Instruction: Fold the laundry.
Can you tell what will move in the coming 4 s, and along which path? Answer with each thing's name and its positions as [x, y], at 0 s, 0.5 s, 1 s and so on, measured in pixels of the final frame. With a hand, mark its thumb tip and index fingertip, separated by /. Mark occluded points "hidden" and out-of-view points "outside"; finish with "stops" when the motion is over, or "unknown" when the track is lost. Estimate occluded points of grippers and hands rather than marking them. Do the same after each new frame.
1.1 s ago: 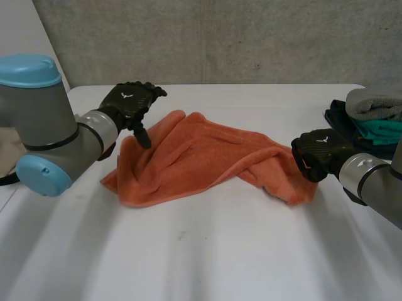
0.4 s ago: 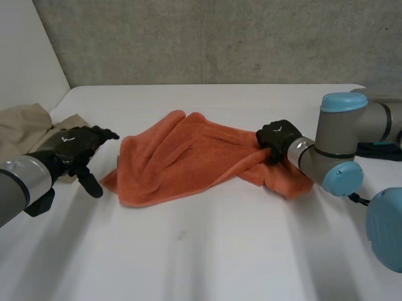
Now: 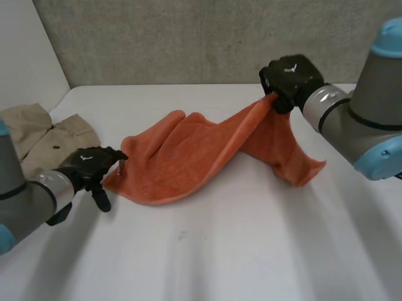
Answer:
orange towel: [212, 150] [228, 136] [214, 101] [196, 74] [197, 98] [198, 123] [201, 146] [211, 165] [221, 183]
left robot hand: [106, 209]/[126, 157] [145, 197]/[158, 167] [115, 104]/[124, 87] [77, 22]/[85, 13] [79, 69]/[87, 58] [81, 116]/[90, 104] [82, 154]/[92, 140] [82, 159]/[94, 141] [82, 163]/[96, 143]
right robot hand: [278, 109]/[268, 95] [276, 86]/[265, 69] [292, 57]/[284, 39] [309, 42]/[303, 22] [306, 84]/[299, 62] [303, 126]/[295, 103] [306, 160]/[296, 136] [331, 161]/[316, 141] [357, 162]/[336, 146]

